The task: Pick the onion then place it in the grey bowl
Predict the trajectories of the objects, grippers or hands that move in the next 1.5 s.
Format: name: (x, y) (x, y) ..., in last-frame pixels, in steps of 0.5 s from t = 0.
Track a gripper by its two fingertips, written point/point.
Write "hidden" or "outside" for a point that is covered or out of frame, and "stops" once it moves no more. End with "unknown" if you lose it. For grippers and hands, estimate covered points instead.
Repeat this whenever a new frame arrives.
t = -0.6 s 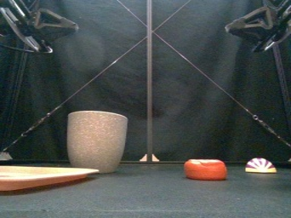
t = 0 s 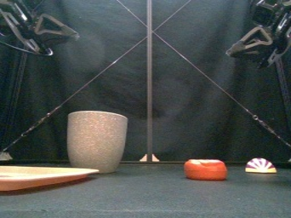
left gripper: (79, 35)/(77, 38) (79, 37)/(77, 39) (78, 40)/(77, 42) (78, 44)/(76, 46)
right gripper: (227, 52)/(228, 55) (234, 93)/(234, 106) (254, 152)/(260, 150) (257, 167)/(263, 161)

